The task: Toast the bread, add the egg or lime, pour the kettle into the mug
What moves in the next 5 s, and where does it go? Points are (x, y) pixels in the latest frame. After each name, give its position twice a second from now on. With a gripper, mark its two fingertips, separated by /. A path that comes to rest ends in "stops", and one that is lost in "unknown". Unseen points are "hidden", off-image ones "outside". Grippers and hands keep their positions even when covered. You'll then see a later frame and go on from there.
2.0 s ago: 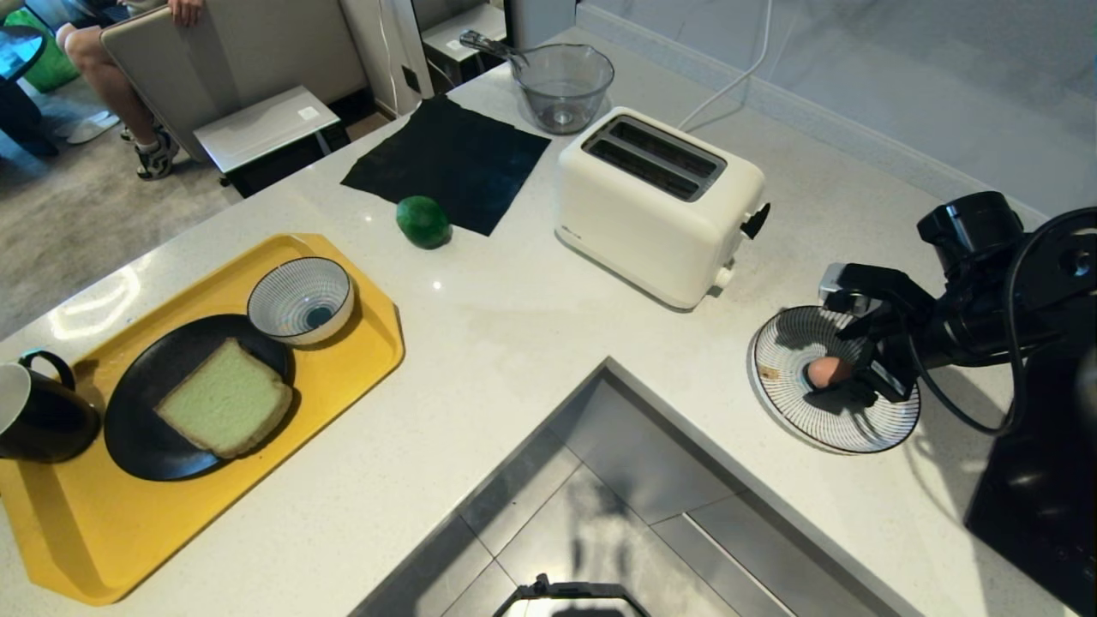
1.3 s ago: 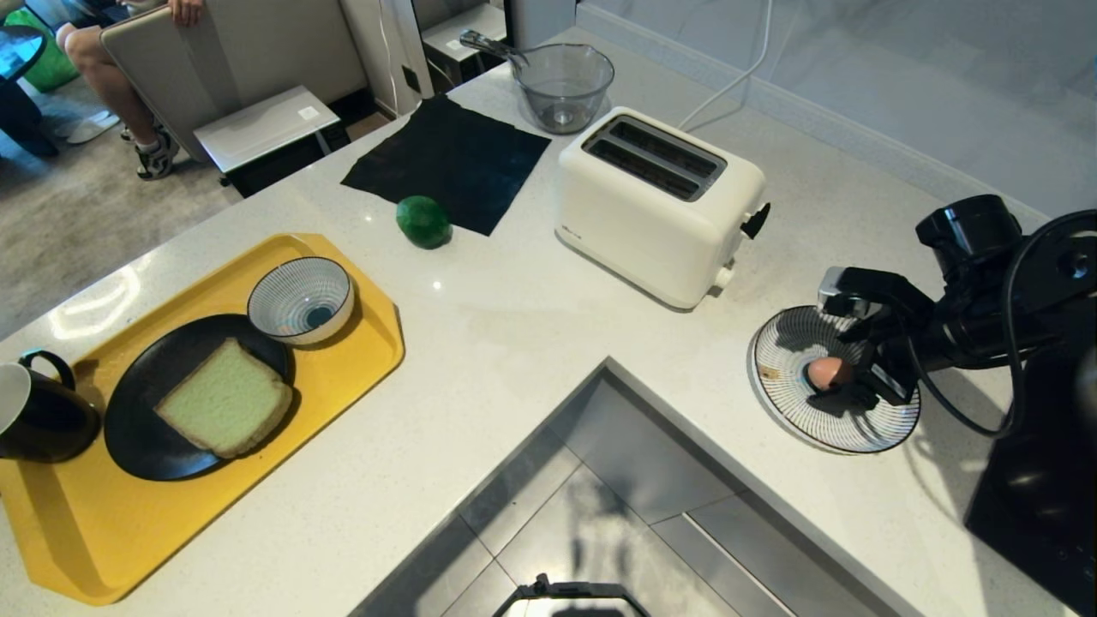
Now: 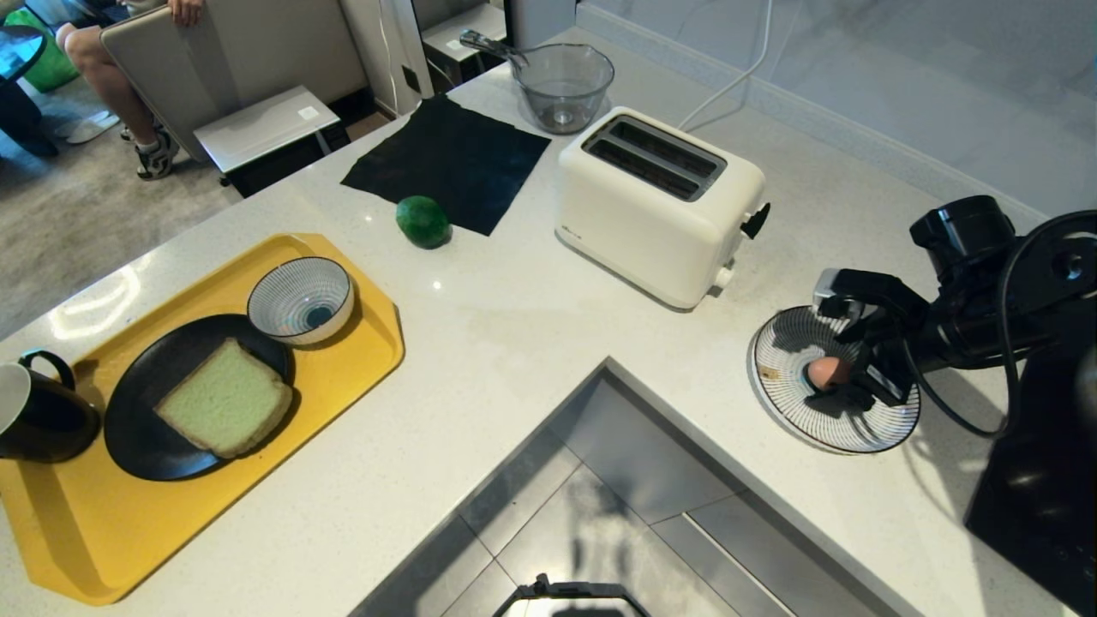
brown egg: (828, 372) (828, 372) (828, 372) (828, 372) (828, 372) (829, 368) (831, 361) (834, 356) (839, 350) (868, 326) (926, 269)
robot's right gripper: (815, 405)/(843, 343) (813, 399)/(841, 338) (815, 398)/(845, 338) (817, 397)/(846, 336) (817, 399)/(847, 338) (818, 401)/(847, 340) (822, 390)/(842, 349) (826, 383)/(839, 356) (828, 378)/(841, 352) (855, 354)/(874, 329) (891, 300)/(919, 279)

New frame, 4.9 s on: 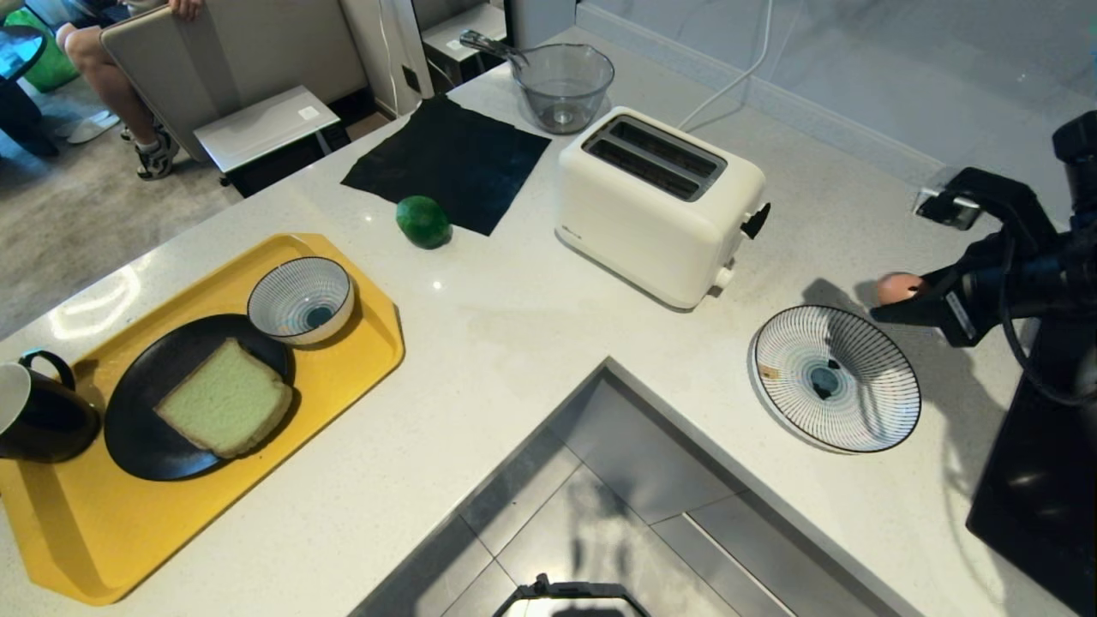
brown egg: (900, 293) (994, 203) (1023, 113) (1046, 157) (1068, 202) (1095, 163) hidden hidden hidden hidden hidden
robot's right gripper: (879, 317)/(904, 294) (954, 212)/(994, 197) (967, 122)/(1011, 109) (956, 184)/(1000, 171) (1009, 217)/(1065, 204) (1074, 158)/outside outside outside outside outside outside

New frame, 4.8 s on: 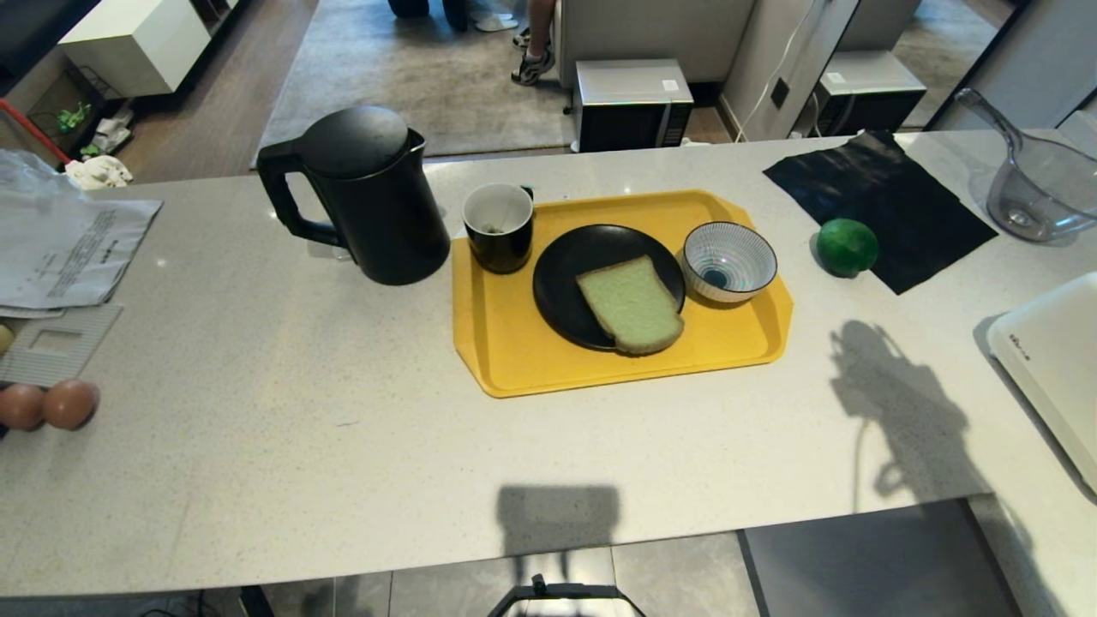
brown egg: hidden hidden (998, 141) (955, 140) (923, 142) (925, 149) (925, 159) (929, 191) (935, 266) (877, 307) (786, 301)
robot's right gripper: outside outside (1002, 171)/(1056, 148) (890, 147)/(936, 125) (876, 160)/(922, 137) (881, 168)/(927, 145) (877, 181)/(923, 156) (878, 191)/(923, 166) (906, 307)/(940, 270) (845, 334)/(874, 297) (765, 324)/(789, 291)

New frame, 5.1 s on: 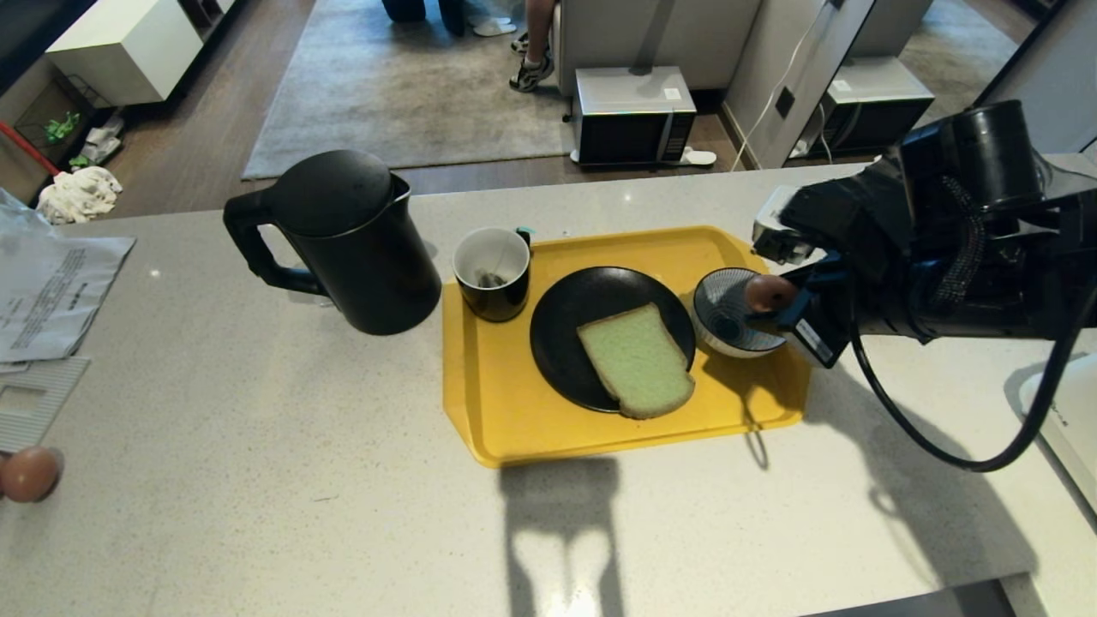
brown egg: (770, 297) (745, 294) (751, 289) (751, 295) (751, 298) (750, 300) (748, 303) (745, 305) stops
robot's right gripper: (754, 321)/(777, 289) (729, 319)/(751, 290) (739, 310)/(761, 284) (741, 316)/(762, 291) (743, 318)/(763, 292) (742, 321)/(761, 294) (740, 325)/(759, 297) (738, 327)/(757, 300) (736, 330)/(756, 301) (729, 339)/(763, 290) (735, 331)/(775, 276)

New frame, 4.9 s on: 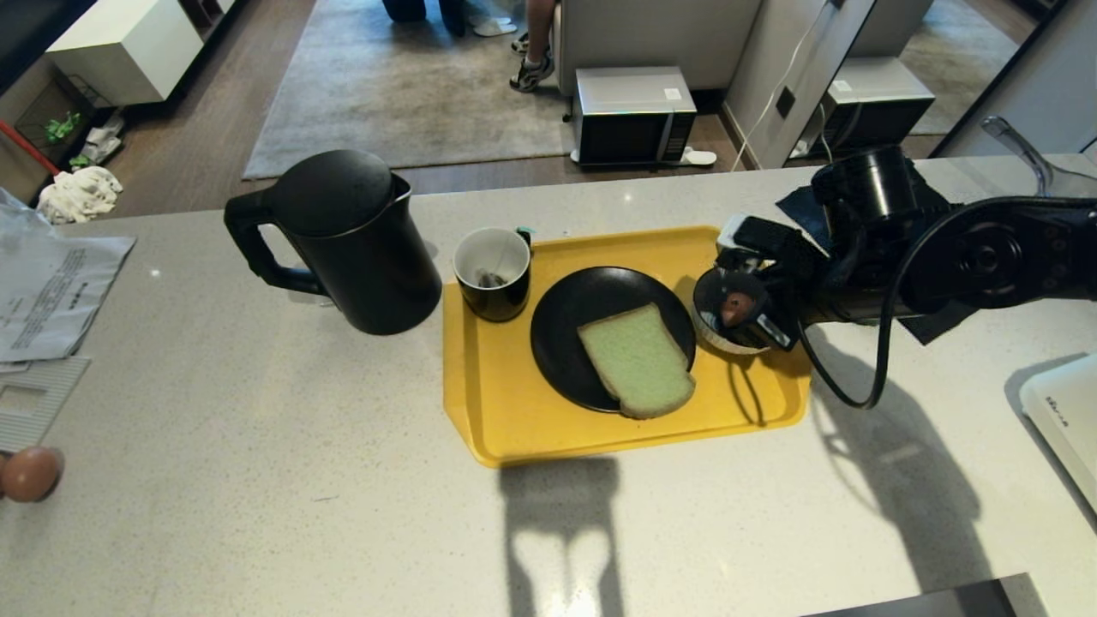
robot's right gripper: (733, 334)/(771, 280) (744, 324)/(789, 264) (763, 299)/(815, 235) (795, 236)/(868, 178) (892, 161)/(991, 129) (1094, 131)/outside outside (946, 160)/outside outside outside outside

